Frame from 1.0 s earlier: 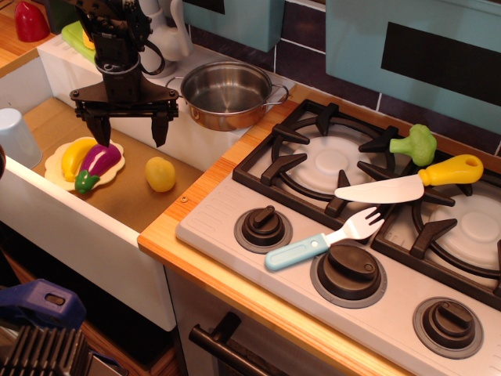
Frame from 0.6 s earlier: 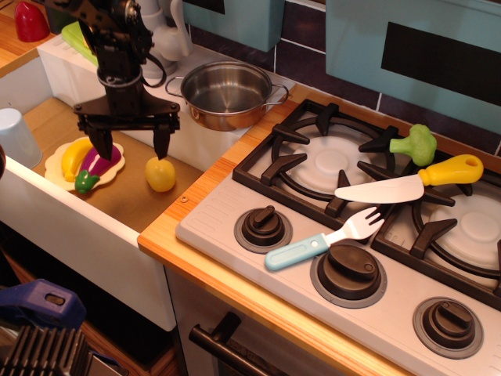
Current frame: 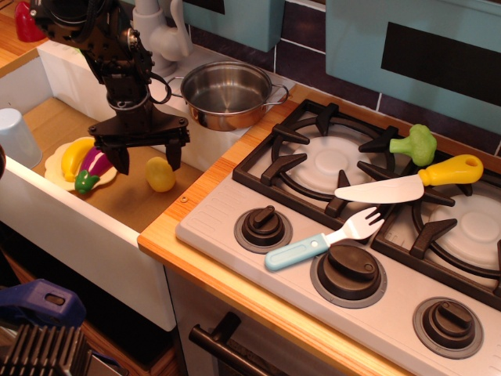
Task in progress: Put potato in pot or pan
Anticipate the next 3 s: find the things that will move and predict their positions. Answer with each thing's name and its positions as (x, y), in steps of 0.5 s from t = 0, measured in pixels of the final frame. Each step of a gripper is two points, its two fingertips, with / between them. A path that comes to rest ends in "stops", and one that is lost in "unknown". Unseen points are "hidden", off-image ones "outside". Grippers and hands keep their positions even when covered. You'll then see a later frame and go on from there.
yellow toy potato: (160, 174) (160, 174) (156, 175) (149, 174) (144, 149) (149, 134) (163, 105)
black robot gripper: (124, 174)/(175, 170) (132, 184)/(181, 178) (136, 188)/(178, 181) (131, 185)/(171, 180) (125, 160)/(166, 157) (130, 146)/(173, 143) (142, 116)/(186, 116)

